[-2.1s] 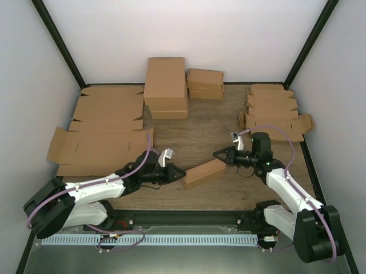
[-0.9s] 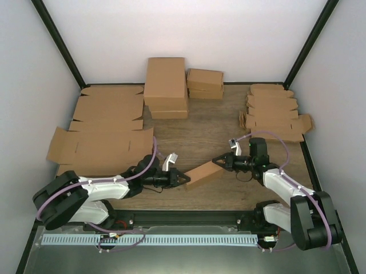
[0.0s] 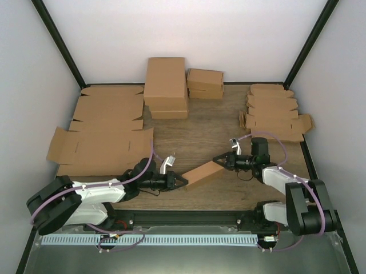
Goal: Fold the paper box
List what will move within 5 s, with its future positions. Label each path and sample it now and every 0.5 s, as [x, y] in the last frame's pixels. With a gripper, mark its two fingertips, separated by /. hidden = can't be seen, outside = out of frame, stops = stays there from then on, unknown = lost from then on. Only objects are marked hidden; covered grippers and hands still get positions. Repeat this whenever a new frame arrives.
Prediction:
small folded cardboard box: [204, 174] [204, 174] [204, 174] [205, 173] [206, 173] [206, 170] [203, 164] [192, 144] [196, 147] [198, 148] [199, 148]
robot's left gripper: [188, 183]/[188, 183] [190, 179]/[190, 179] [190, 183]/[190, 183] [183, 167]/[200, 174] [183, 170]/[196, 187] [186, 173]/[193, 184] [183, 167]/[190, 178] [171, 151]/[178, 162] [174, 155]/[181, 165] stops
robot's right gripper: [214, 160]/[214, 160] [216, 155]/[216, 155] [215, 160]/[216, 160] [218, 150]/[223, 154] [220, 147]/[231, 154] [220, 147]/[232, 155] [222, 141]/[234, 151] [223, 133]/[233, 148] [221, 131]/[225, 150] [218, 133]/[221, 149] [217, 136]/[219, 147]

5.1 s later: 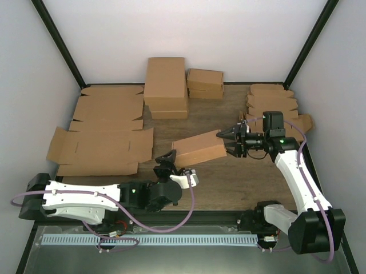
small folded cardboard box: [199, 148] [213, 108] [224, 75] [208, 71] [203, 71] [204, 76] [207, 105] [208, 112] stops
robot's left gripper: [176, 151]/[184, 169] [160, 139]/[182, 160] [153, 139]/[175, 156] [156, 131]/[176, 144] [152, 130]/[172, 142] [150, 127]/[170, 137] [129, 106]/[149, 108] [121, 94]/[131, 88] [129, 86]/[136, 80] [141, 86]/[146, 80] [142, 82]/[147, 77]
robot's right gripper: [217, 135]/[219, 146] [233, 99]/[234, 109] [242, 68]/[244, 75] [225, 66]/[227, 71] [217, 68]/[219, 72] [218, 63]/[223, 71] [224, 61]/[233, 69] [223, 67]/[235, 71] [220, 75]/[231, 83] [217, 80]/[225, 90] [218, 75]/[225, 82]

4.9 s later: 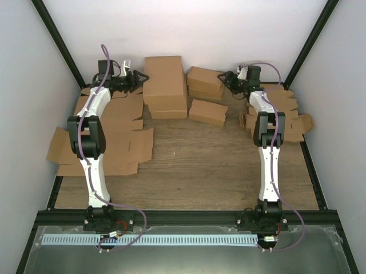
small folded cardboard box: [208, 112] [208, 112] [208, 112] [208, 112] [208, 112] [208, 119] [203, 140] [186, 157] [184, 159] [182, 160] [180, 159]
robot's left gripper: [142, 82]/[147, 77] [138, 82]/[146, 76] [125, 84]/[138, 79] [127, 107]/[142, 104] [126, 118]/[142, 116] [125, 119]/[141, 117] [127, 124]/[142, 123] [147, 154]/[158, 150] [164, 167]/[171, 163] [170, 166]/[175, 163] [172, 166]/[174, 164]
robot's right gripper: [218, 77]/[225, 84] [216, 74]/[225, 80] [220, 81]/[234, 77] [218, 101]/[232, 98] [202, 102]/[217, 99] [197, 110]/[210, 103] [199, 138]/[211, 130] [190, 151]/[202, 145] [198, 164]/[211, 163] [198, 165]/[210, 165] [197, 166]/[210, 167]

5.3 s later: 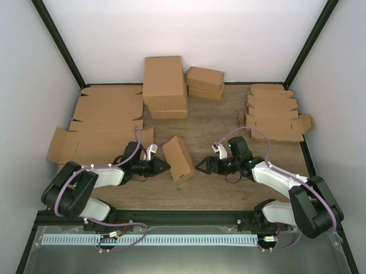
small folded cardboard box: [178, 159] [172, 162] [170, 163] [167, 163] [166, 163] [166, 163] [166, 163] [163, 153] [161, 131] [164, 117] [162, 115]
robot's left gripper: [169, 168]/[170, 167] [165, 172]/[167, 172] [155, 166]/[165, 162] [153, 158]/[166, 150] [151, 155]/[168, 150] [156, 157]/[175, 154] [158, 157]/[172, 155] [161, 150]/[171, 148] [151, 123]/[155, 115] [154, 116]/[153, 107] [155, 116]/[153, 106]
robot's right gripper: [196, 167]/[208, 169] [177, 169]/[190, 167] [165, 175]/[180, 168] [160, 179]/[173, 168] [168, 170]/[183, 159] [187, 160]/[206, 156] [193, 161]/[212, 158] [187, 168]/[206, 164] [182, 148]/[195, 157] [183, 126]/[184, 142] [177, 123]/[178, 135]

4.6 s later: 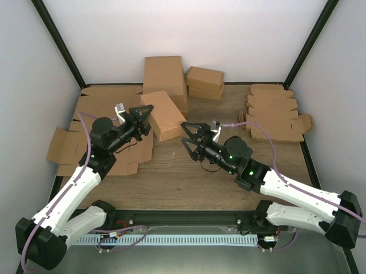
small folded cardboard box: [164, 116] [161, 115] [160, 115] [165, 115] [198, 96] [216, 85] [208, 88] [189, 101] [183, 105] [181, 101] [181, 98]
robot's left gripper: [155, 116]/[153, 107] [155, 115]/[152, 106] [152, 115]/[148, 106] [153, 119]/[149, 107] [146, 117]/[146, 99] [135, 101]/[148, 90] [152, 93]/[163, 88] [161, 100]/[167, 95] [163, 101]/[165, 98] [159, 101]/[161, 95] [159, 101]/[161, 95]
robot's right gripper: [182, 124]/[183, 139] [175, 122]/[176, 134] [169, 121]/[171, 131] [172, 122]/[175, 130] [204, 102]/[207, 109] [228, 88]/[232, 93] [222, 93]/[224, 94] [205, 111]/[205, 110] [203, 113]/[202, 112] [202, 112]/[206, 113] [200, 108]/[202, 111]

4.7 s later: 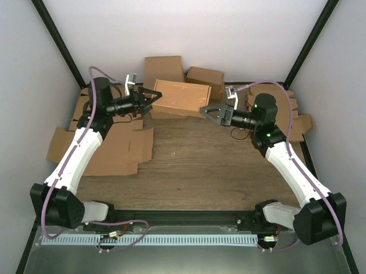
small folded cardboard box: [181, 99] [182, 98] [190, 93] [211, 76] [215, 69] [210, 70] [206, 68] [206, 71] stops
robot's left gripper: [159, 101]/[161, 95] [158, 101]/[161, 94] [140, 98]/[152, 88] [135, 99]/[151, 94] [123, 98]/[141, 92] [123, 93]/[140, 87] [124, 87]/[140, 81] [125, 88]/[141, 82] [126, 87]/[142, 80] [126, 86]/[142, 80] [133, 86]/[146, 81]
robot's right gripper: [200, 111]/[204, 113] [200, 107]/[202, 110] [208, 102]/[211, 106] [224, 86]/[227, 91] [229, 73]/[232, 78] [224, 72]/[226, 77] [216, 70]/[219, 75] [216, 69]/[222, 77] [216, 70]/[226, 76] [216, 65]/[229, 67] [214, 67]/[222, 66]

